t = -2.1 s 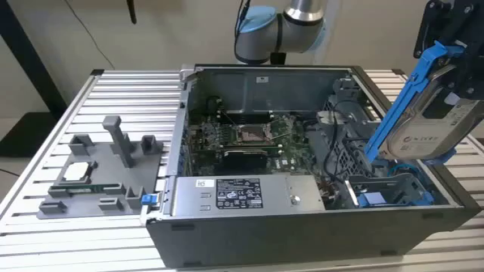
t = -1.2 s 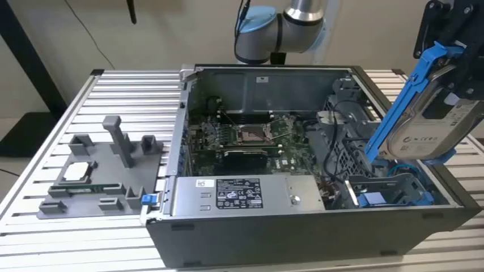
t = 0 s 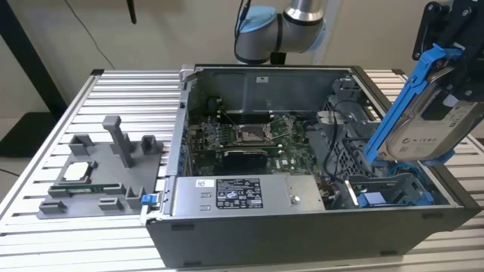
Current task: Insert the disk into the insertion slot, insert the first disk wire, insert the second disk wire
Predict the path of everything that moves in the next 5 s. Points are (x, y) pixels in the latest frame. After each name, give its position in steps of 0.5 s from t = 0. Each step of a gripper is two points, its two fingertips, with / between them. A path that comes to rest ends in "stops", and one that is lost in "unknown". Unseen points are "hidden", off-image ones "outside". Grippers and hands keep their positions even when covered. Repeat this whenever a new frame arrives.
hard disk in blue caddy: (427, 112) (424, 118) (420, 125) (418, 129) (416, 131) (415, 133) (413, 134) (412, 136) (411, 138) (409, 140) (408, 141)
gripper: (423, 110)/(423, 110) (419, 116)/(419, 116) (415, 122)/(415, 122) (412, 127)/(412, 127) (409, 131)/(409, 131) (409, 132)/(409, 132) (408, 132)/(408, 132) (407, 134)/(407, 134) (406, 136)/(406, 136) stops

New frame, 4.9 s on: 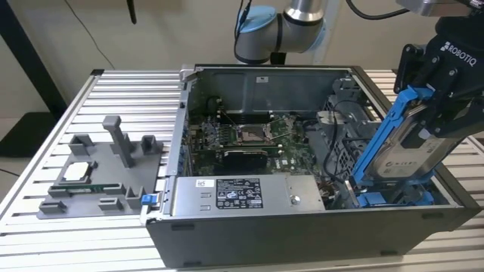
hard disk in blue caddy: (408, 141) (408, 142) (406, 145) (404, 149) (402, 153) (400, 156) (399, 160) (397, 164) (387, 182) (380, 195) (380, 196)
gripper: (404, 138)/(404, 138) (404, 139)/(404, 139) (401, 142)/(401, 142) (399, 146)/(399, 146) (398, 149)/(398, 149) (396, 152)/(396, 152) (394, 154)/(394, 154) (391, 158)/(391, 158) (390, 159)/(390, 159) (382, 129)/(415, 176) (382, 126)/(414, 172)

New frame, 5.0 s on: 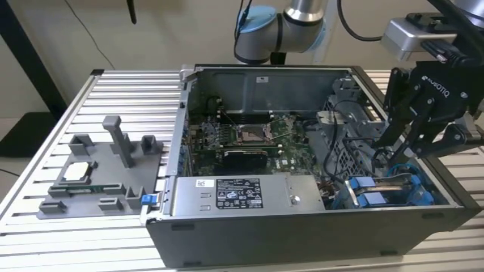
gripper: (382, 126)/(414, 172) (377, 120)/(408, 164) (373, 116)/(401, 159) (372, 117)/(401, 160) (371, 116)/(401, 159) (372, 115)/(401, 159) (373, 118)/(403, 163) (369, 117)/(397, 163) (370, 117)/(398, 162) (371, 117)/(400, 162) (374, 127)/(392, 155)

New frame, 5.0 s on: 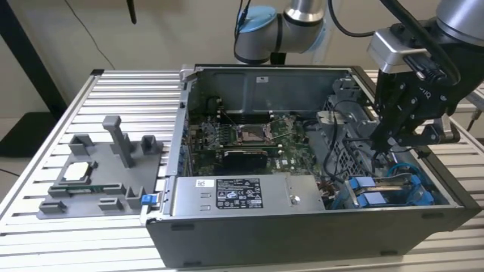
black disk cable: (363, 139) (363, 139) (363, 139) (363, 139) (364, 140) (365, 142) (366, 145) (368, 147) stops
gripper: (374, 127)/(392, 155) (380, 143)/(380, 143) (380, 143)/(380, 143) (380, 143)/(380, 143) (381, 145)/(381, 145) (383, 148)/(383, 148) (386, 152)/(386, 152) (390, 158)/(390, 158) (391, 161)/(391, 161) stops

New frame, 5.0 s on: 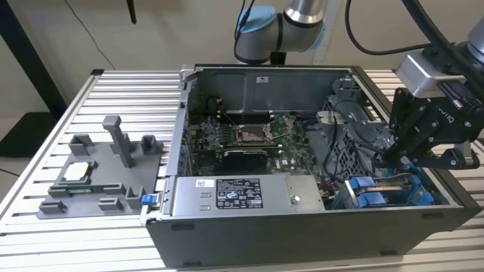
gripper: (392, 162)/(392, 162) (391, 163)/(391, 163) (390, 164)/(390, 164) (390, 166)/(390, 166) (389, 167)/(389, 167) (389, 167)/(389, 167) (388, 168)/(388, 168) (387, 171)/(387, 171) (387, 171)/(387, 171) (390, 172)/(390, 172) (395, 172)/(395, 172)

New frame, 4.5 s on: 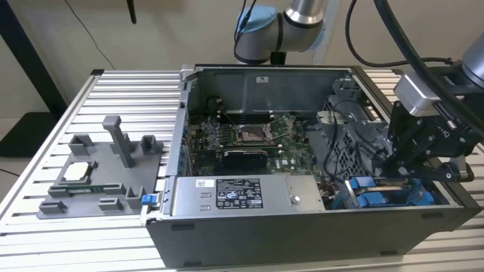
gripper: (390, 172)/(390, 172) (395, 172)/(395, 172) (398, 173)/(398, 173) (398, 173)/(398, 173) stops

